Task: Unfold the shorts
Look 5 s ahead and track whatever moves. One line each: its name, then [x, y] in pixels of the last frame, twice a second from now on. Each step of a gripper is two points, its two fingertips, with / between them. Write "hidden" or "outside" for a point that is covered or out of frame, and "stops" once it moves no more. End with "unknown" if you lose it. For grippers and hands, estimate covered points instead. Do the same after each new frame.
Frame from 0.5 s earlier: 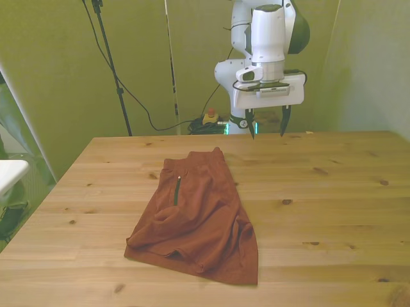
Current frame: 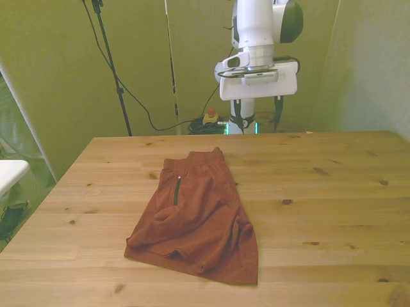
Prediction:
rust-orange shorts: [198, 221] [198, 221] [198, 221] [198, 221] [198, 221] [198, 221] [198, 222] [198, 223] [200, 223] [213, 223] [226, 223]
gripper: [244, 131]/[273, 128] [196, 151]/[227, 152] [165, 176]/[192, 181] [145, 212]/[168, 223] [146, 226]/[168, 237] [148, 232]/[161, 238] [150, 236]/[153, 238] [159, 214]/[159, 214] [218, 197]/[218, 197] [317, 189]/[317, 189] [344, 209]/[344, 209]

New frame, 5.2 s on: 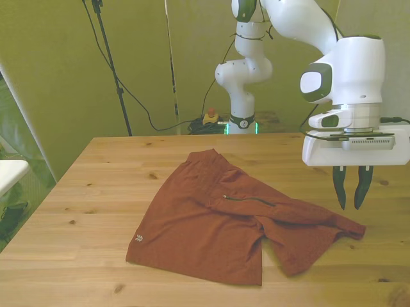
rust-orange shorts: [231, 223] [231, 223] [231, 223] [231, 223] [231, 223] [231, 223] [231, 223] [232, 222] [237, 217] [245, 210] [253, 202]
gripper: [346, 205]/[352, 205] [277, 170]/[298, 171] [226, 159]/[259, 155] [179, 178]/[207, 168] [183, 200]/[209, 186] [192, 203]/[214, 190] [200, 201]/[211, 195] [219, 189]/[220, 189] [268, 152]/[268, 152] [287, 139]/[287, 139] [279, 136]/[279, 136]

